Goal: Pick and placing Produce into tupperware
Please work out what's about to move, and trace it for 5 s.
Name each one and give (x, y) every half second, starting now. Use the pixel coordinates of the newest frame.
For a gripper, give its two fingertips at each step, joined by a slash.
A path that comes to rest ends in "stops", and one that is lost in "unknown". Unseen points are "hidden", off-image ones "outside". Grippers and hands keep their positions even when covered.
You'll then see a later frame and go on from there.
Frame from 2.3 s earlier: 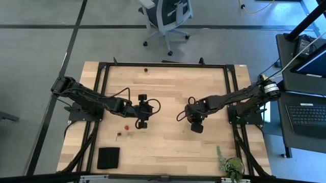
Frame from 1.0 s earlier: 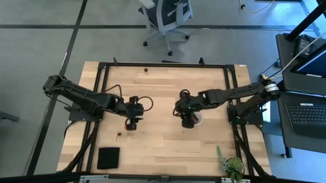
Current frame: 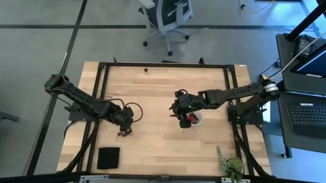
robot's left gripper: (126, 121)/(129, 126) (126, 119)/(130, 126) (126, 123)/(129, 130) (125, 124)/(129, 130) (126, 125)/(128, 129) (131, 124)/(132, 127) (144, 101)/(145, 105) (154, 99)/(155, 103) (156, 100)/(157, 104) stops
robot's right gripper: (171, 116)/(170, 110) (171, 116)/(170, 110) (170, 116)/(170, 110) (170, 116)/(169, 110) (170, 116)/(169, 110) (170, 116)/(170, 110) (164, 110)/(165, 104) (157, 104)/(159, 99) (154, 105)/(155, 100) stops

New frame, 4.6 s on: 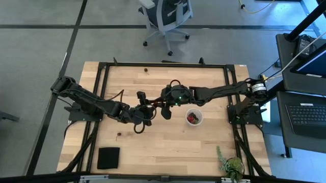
red strawberry: (154, 104) (155, 105) (160, 102) (164, 99) hidden hidden hidden hidden hidden hidden (191, 120)
robot's left gripper: (157, 100)/(158, 104) (156, 102)/(157, 107) (158, 104)/(159, 109) (156, 103)/(157, 111) (140, 103)/(142, 110) (140, 104)/(142, 111) (140, 104)/(142, 112) (140, 104)/(142, 112) (140, 106)/(142, 114) (132, 117)/(134, 124) (119, 126)/(123, 132)
robot's right gripper: (154, 105)/(154, 102) (156, 106)/(156, 103) (156, 106)/(157, 103) (164, 101)/(164, 98) (189, 111)/(191, 109) (193, 119)/(194, 117) (192, 121)/(193, 119) (190, 121)/(192, 118) (191, 121)/(195, 115) (175, 108)/(177, 100) (168, 104)/(170, 96)

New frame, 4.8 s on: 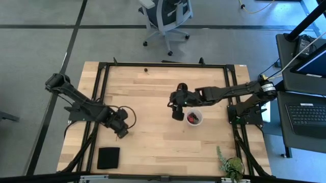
dark cherry with stem: (119, 134) hidden hidden hidden hidden (145, 95) (149, 99) (153, 104) (154, 106) stops
robot's left gripper: (119, 122)/(123, 128) (117, 130)/(121, 134) (115, 132)/(119, 136) (117, 133)/(118, 135) (136, 112)/(137, 113) (146, 93)/(146, 94) (154, 103)/(155, 105) (157, 104)/(157, 106) stops
robot's right gripper: (168, 106)/(170, 98) (168, 103)/(170, 95) (168, 103)/(170, 95) (168, 103)/(170, 95) (166, 108)/(167, 100) (160, 111)/(159, 103) (155, 111)/(155, 104) (156, 111)/(156, 104) (153, 111)/(153, 104) (153, 110)/(153, 106) (153, 109)/(153, 109)

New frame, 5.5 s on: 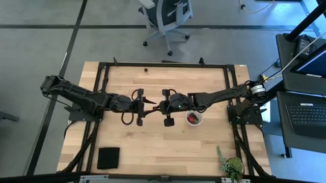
dark cherry with stem: (154, 108) (157, 108) hidden hidden hidden hidden hidden hidden hidden hidden (193, 119)
robot's left gripper: (156, 104)/(156, 109) (152, 100)/(153, 108) (147, 97)/(149, 104) (146, 97)/(148, 104) (146, 97)/(148, 104) (146, 97)/(148, 104) (146, 97)/(148, 104) (146, 97)/(148, 104) (146, 97)/(148, 104) (144, 101)/(146, 108) (143, 96)/(146, 102)
robot's right gripper: (154, 109)/(154, 109) (164, 110)/(164, 110) (187, 116)/(187, 116) (193, 120)/(193, 120) (194, 120)/(194, 119) (194, 120)/(194, 119) (195, 120)/(195, 120) (194, 120)/(194, 119) (192, 116)/(194, 113) (182, 110)/(182, 106) (181, 99)/(182, 95)

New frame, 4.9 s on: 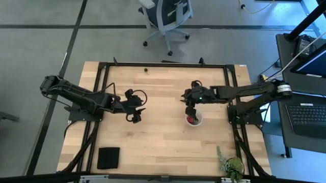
small dark berry: (146, 70) (146, 70) hidden hidden hidden hidden hidden hidden (169, 93) (169, 98) (169, 103)
robot's left gripper: (144, 101)/(146, 108) (143, 73)/(148, 77) (145, 59)/(151, 61) (143, 68)/(148, 70) (144, 70)/(149, 71) (145, 70)/(148, 71) (147, 64)/(150, 65) (163, 65)/(165, 68) (172, 94)/(173, 98) (172, 99)/(173, 103) (171, 100)/(171, 104)
robot's right gripper: (180, 101)/(181, 97) (179, 98)/(180, 94) (178, 99)/(179, 95) (178, 99)/(180, 95) (178, 99)/(180, 95) (178, 99)/(180, 95) (178, 99)/(180, 95) (174, 96)/(175, 93) (170, 103)/(171, 99) (166, 109)/(167, 105) (164, 110)/(165, 106)

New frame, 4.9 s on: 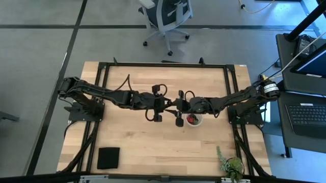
robot's left gripper: (171, 100)/(171, 104) (171, 100)/(171, 104) (171, 100)/(171, 104) (171, 100)/(171, 105) (171, 98)/(171, 107) (158, 89)/(160, 99) (149, 93)/(152, 101) (145, 95)/(148, 103) stops
robot's right gripper: (165, 110)/(165, 105) (164, 111)/(165, 107) (165, 109)/(165, 108) (165, 108)/(165, 108) (165, 109)/(165, 109) (172, 113)/(172, 113) (195, 116)/(195, 116) (196, 120)/(196, 120) stops

